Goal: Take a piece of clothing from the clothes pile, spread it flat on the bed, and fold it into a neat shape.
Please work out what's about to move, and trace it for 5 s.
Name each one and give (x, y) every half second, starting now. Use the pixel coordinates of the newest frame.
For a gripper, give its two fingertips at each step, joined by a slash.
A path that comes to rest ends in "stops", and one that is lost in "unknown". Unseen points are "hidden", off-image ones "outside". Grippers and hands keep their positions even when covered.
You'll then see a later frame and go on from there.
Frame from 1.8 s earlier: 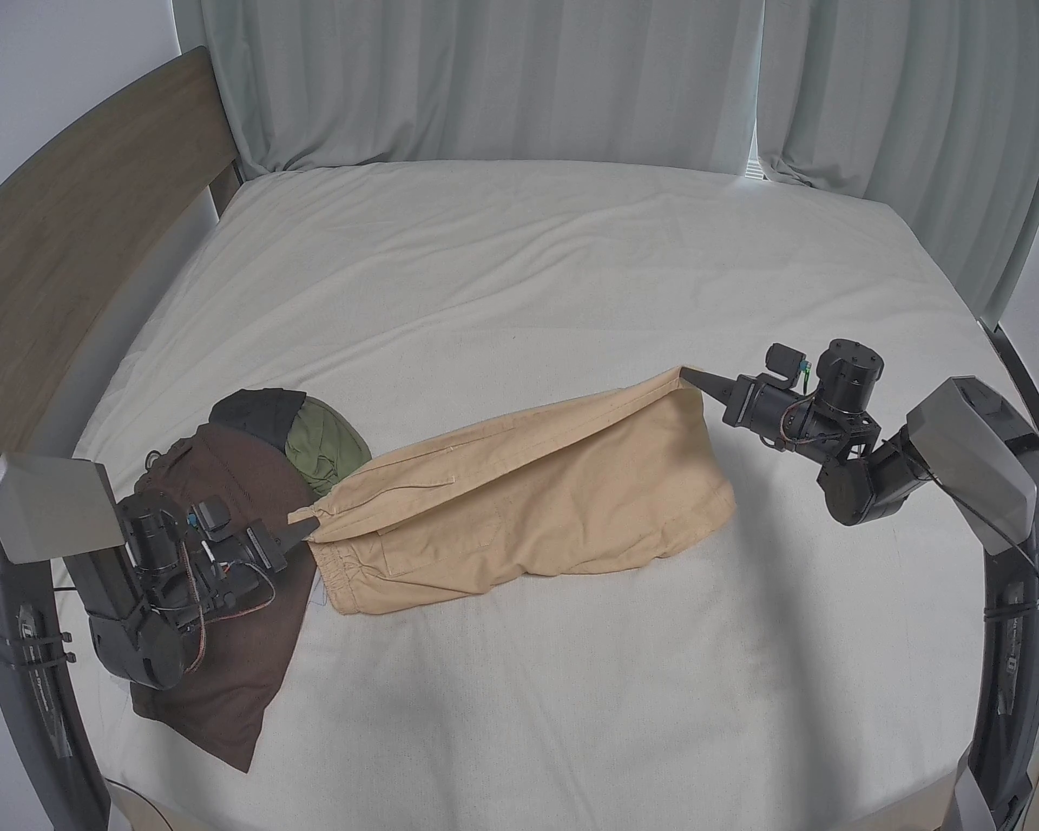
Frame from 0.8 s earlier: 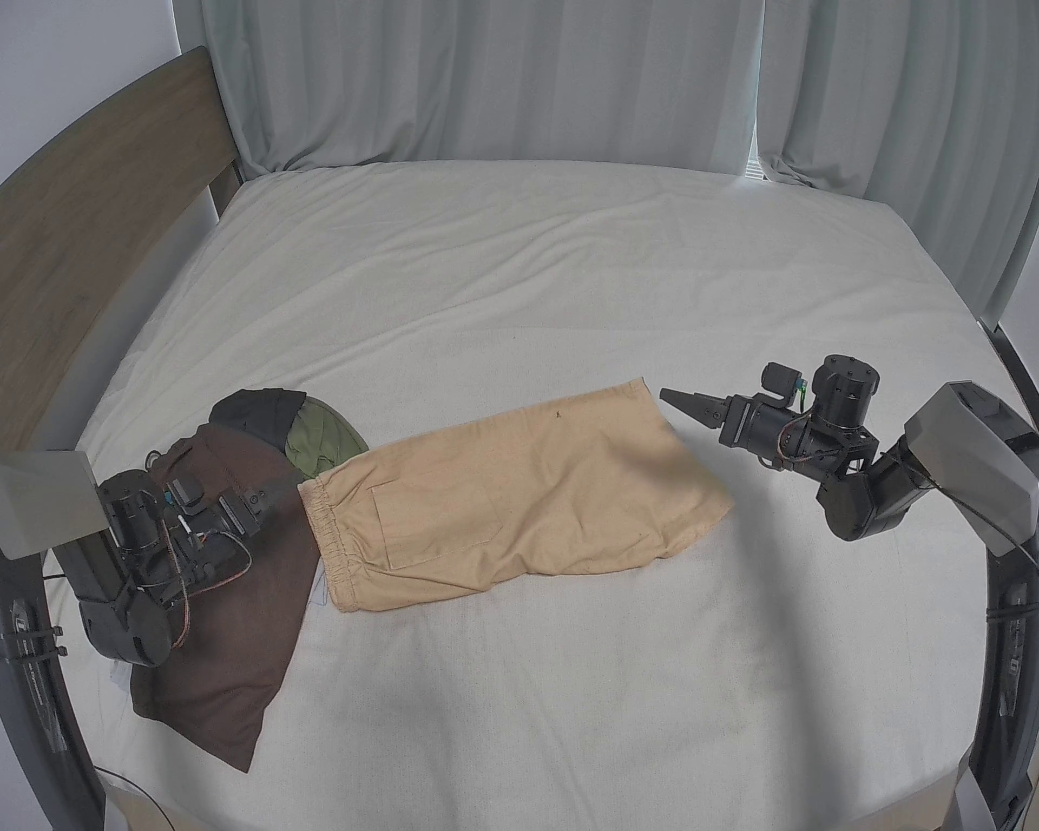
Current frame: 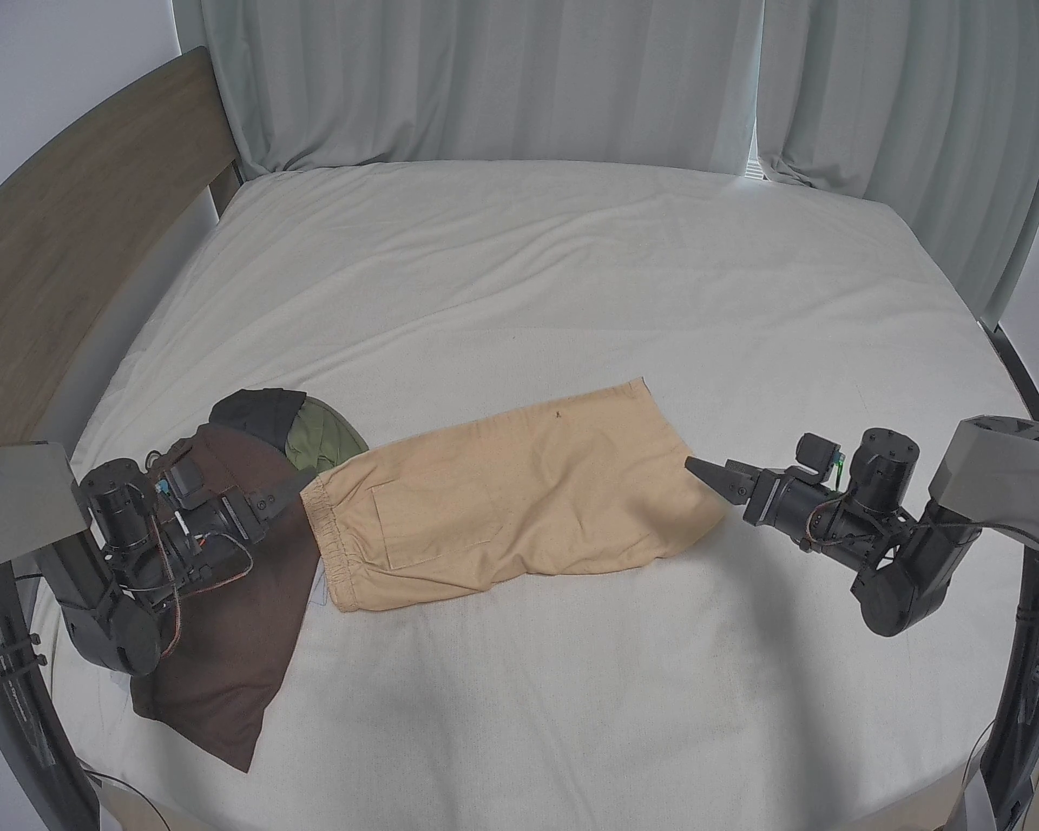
tan shorts: (518, 498) (518, 498) (518, 498) (518, 498) (518, 498) (518, 498) (518, 499) (518, 499) (518, 500) (524, 508) (548, 536)
robot's left gripper: (276, 489)/(313, 474) (277, 482)/(324, 489) (268, 460)/(322, 486) (267, 456)/(321, 484) (266, 454)/(320, 481) (266, 453)/(320, 480) (265, 452)/(319, 479) (266, 453)/(320, 480) stops
robot's right gripper: (690, 459)/(729, 461) (672, 490)/(716, 492) (653, 508)/(698, 515) (640, 535)/(687, 541) (633, 550)/(679, 554) (624, 558)/(669, 565) (608, 538)/(649, 556) (595, 530)/(634, 549) (610, 541)/(621, 546) (623, 547)/(626, 548) (650, 584)/(653, 586)

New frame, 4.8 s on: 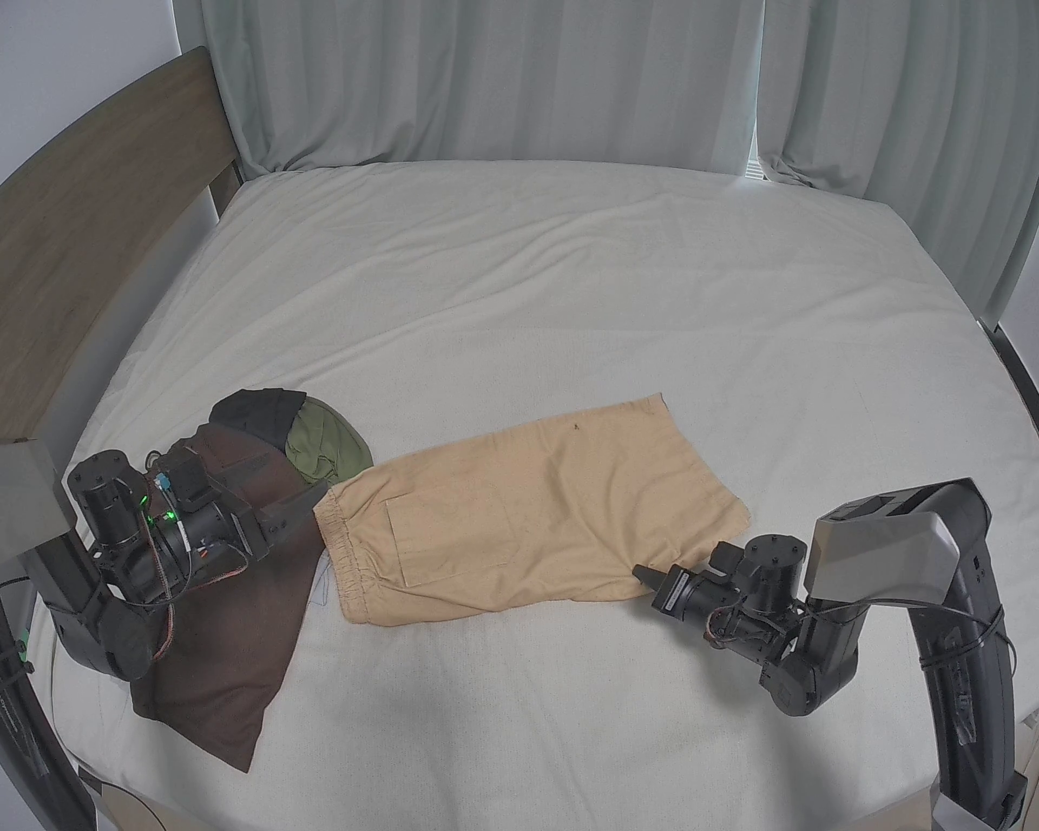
tan shorts: (534, 519) (568, 560) (588, 585) (596, 597) stops
robot's left gripper: (269, 459)/(323, 486) (271, 461)/(325, 488) (275, 466)/(328, 496) (274, 458)/(326, 487) (271, 441)/(321, 463) (274, 436)/(324, 459) (276, 445)/(327, 470) (297, 480)/(347, 513) (319, 534)/(362, 570) (341, 588)/(383, 618) (363, 625)/(404, 653)
robot's right gripper: (638, 566)/(641, 568) (672, 620)/(675, 621) (699, 660)/(703, 660) (682, 670)/(712, 671) (668, 699)/(725, 693) (652, 732)/(707, 710) (659, 704)/(707, 674) (679, 672)/(722, 631) (698, 657)/(737, 613) stops

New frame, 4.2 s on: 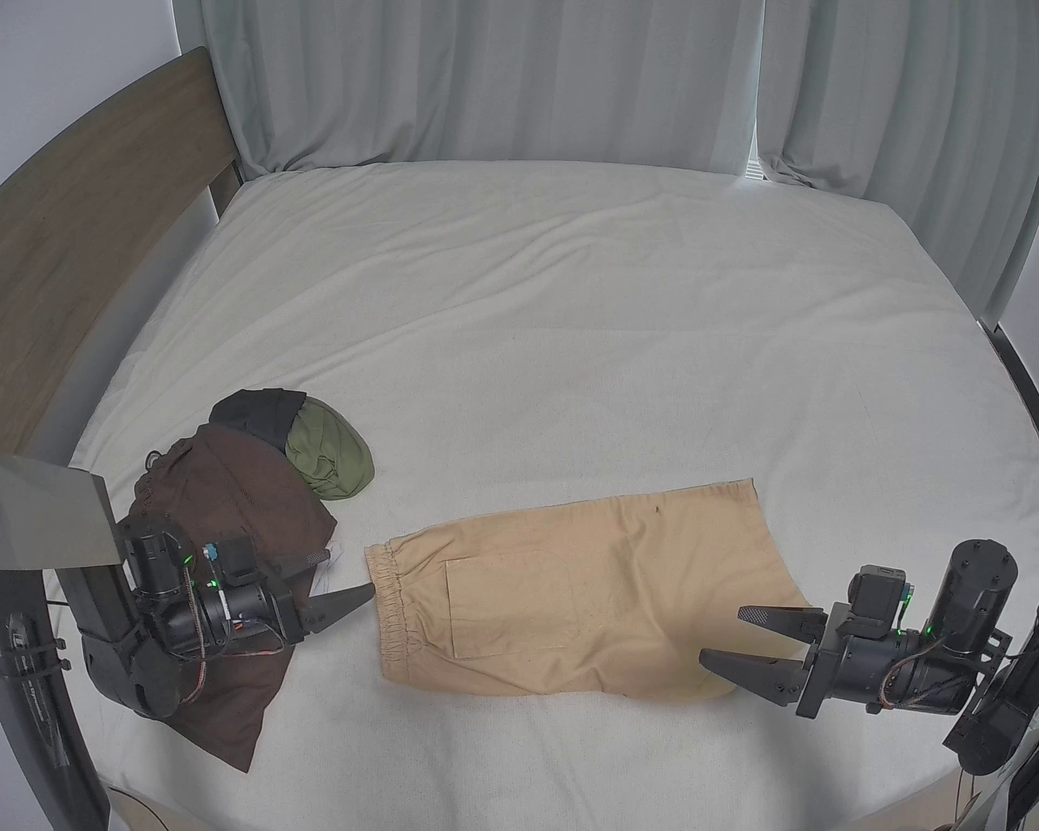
tan shorts: (596, 597) (596, 597) (596, 597) (596, 597) (596, 597) (595, 597) (590, 594) (577, 594) (555, 596) (531, 596) (502, 598)
robot's left gripper: (329, 555)/(371, 590) (347, 603)/(388, 631) (373, 629)/(412, 656) (408, 636)/(446, 651) (406, 626)/(451, 635) (426, 625)/(432, 625) (422, 610)/(428, 611) (413, 605)/(418, 606) (384, 597)/(389, 596) (360, 587)/(364, 587) (332, 582)/(335, 582)
robot's right gripper: (703, 653)/(741, 610) (704, 651)/(743, 611) (702, 654)/(741, 615) (700, 656)/(740, 617) (697, 660)/(737, 620) (695, 662)/(735, 623) (693, 665)/(734, 625) (692, 666)/(734, 627) (690, 669)/(732, 630) stops

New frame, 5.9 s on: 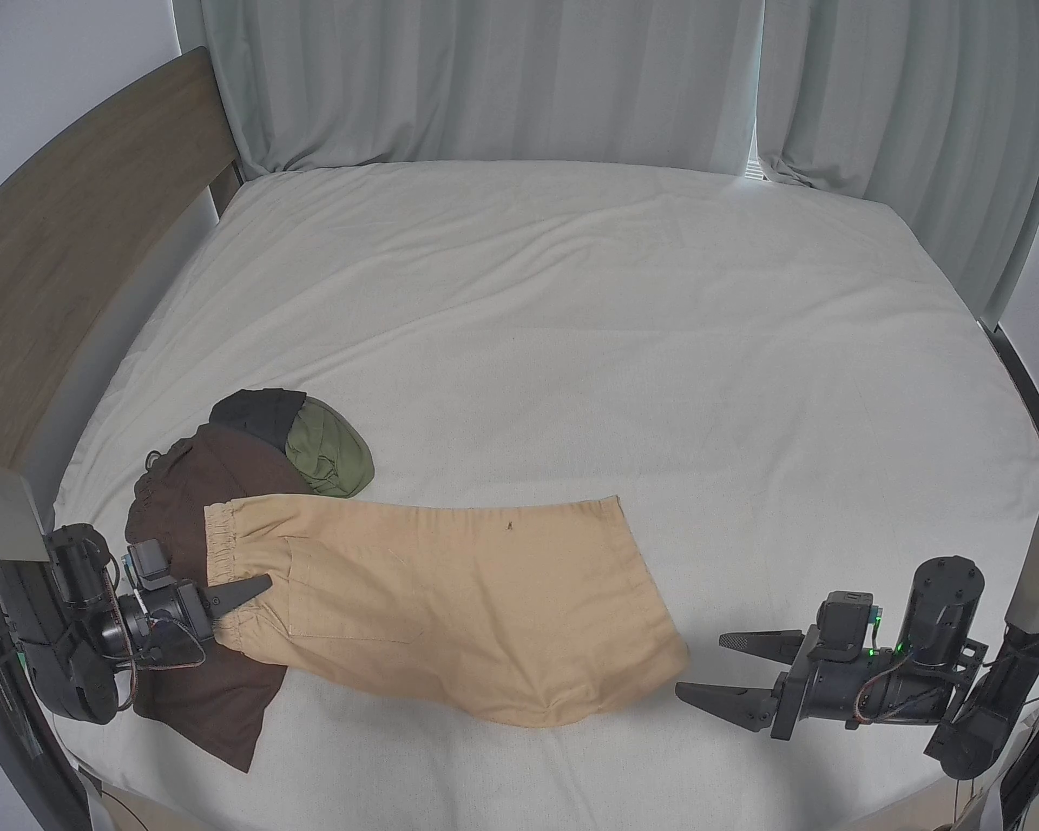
tan shorts: (448, 602) (458, 605) (471, 605) (487, 606) (503, 607) (521, 607) (537, 610) (545, 614) stops
robot's left gripper: (267, 581)/(269, 582) (299, 586)/(302, 587) (335, 585)/(338, 588) (367, 593)/(370, 596) (411, 595)/(414, 598) (445, 594)/(449, 597) (476, 590)/(480, 592) (504, 598)/(508, 600) (511, 596)/(522, 602) (497, 594)/(531, 610) (461, 597)/(497, 621)
robot's right gripper: (679, 685)/(722, 638) (680, 684)/(723, 635) (683, 680)/(726, 631) (685, 677)/(728, 629) (686, 676)/(729, 628) (695, 665)/(738, 622) (704, 655)/(747, 615) stops

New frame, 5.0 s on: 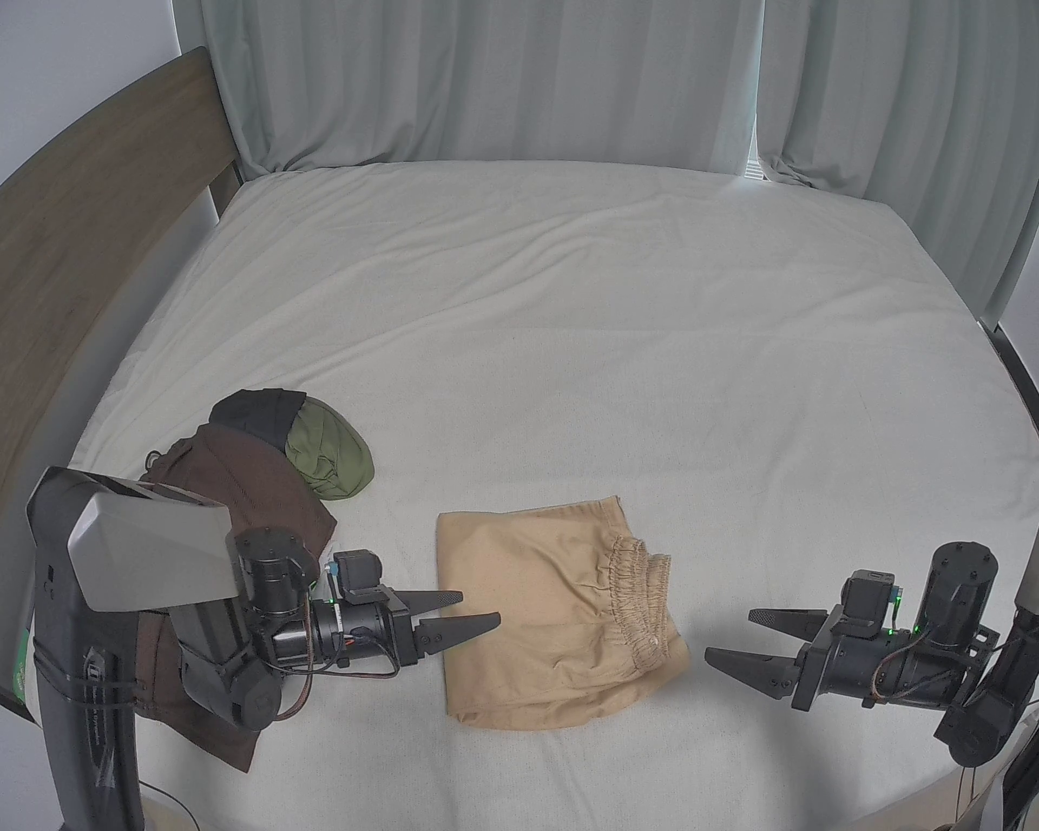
robot's left gripper: (461, 597)/(497, 621) (407, 561)/(444, 592) (332, 525)/(366, 560) (283, 516)/(321, 574) (278, 514)/(313, 582) (277, 516)/(313, 586) (280, 526)/(315, 597) (279, 536)/(311, 611) (283, 542)/(315, 616) stops
robot's right gripper: (708, 651)/(751, 612) (706, 654)/(749, 615) (702, 658)/(746, 618) (699, 662)/(743, 623) (690, 680)/(736, 646) (666, 671)/(714, 649) (643, 664)/(690, 651) (616, 672)/(663, 661) (600, 669)/(647, 658) (624, 668)/(629, 666) (627, 667)/(632, 666)

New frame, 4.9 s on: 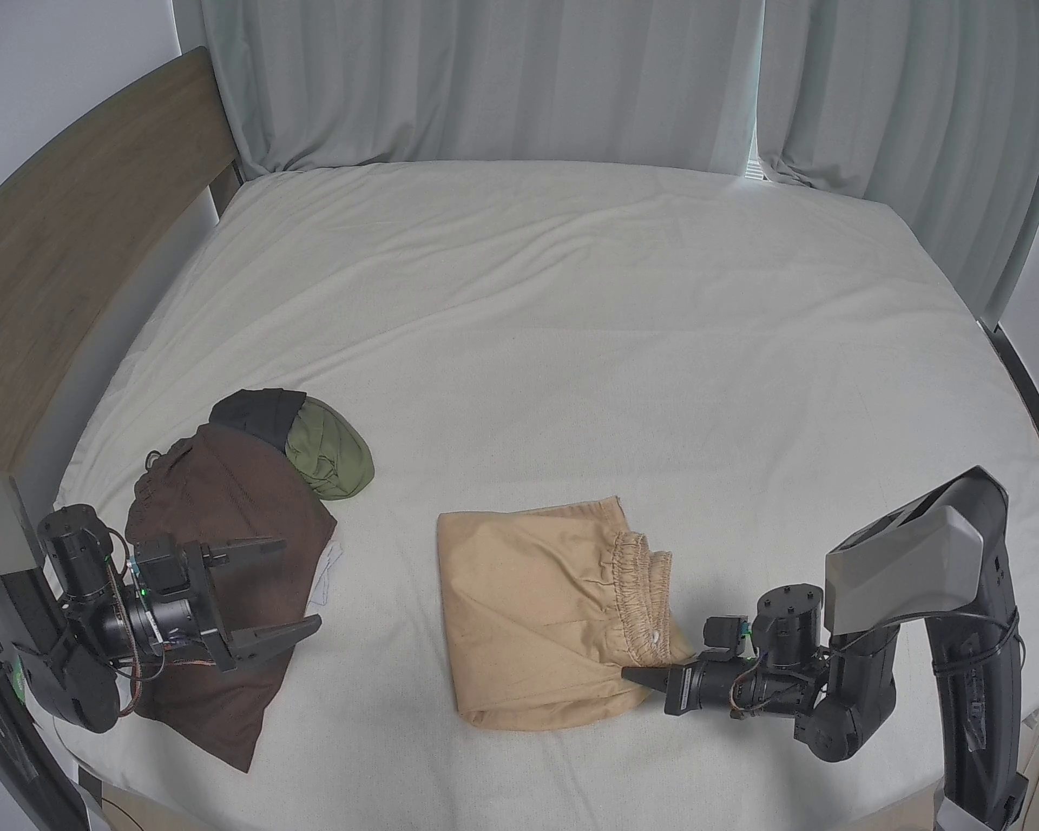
tan shorts: (555, 615) (562, 609) (569, 608) (563, 597) (556, 562) (562, 490) (571, 412) (575, 383) (578, 353) (578, 326) (565, 359)
robot's right gripper: (626, 669)/(631, 668) (632, 642)/(637, 640) (636, 626)/(641, 624) (620, 613)/(625, 611) (610, 542)/(615, 540) (611, 444)/(615, 444) (622, 373)/(626, 374) (626, 337)/(630, 339) (621, 303)/(625, 306) (610, 282)/(614, 285) (594, 317)/(598, 320)

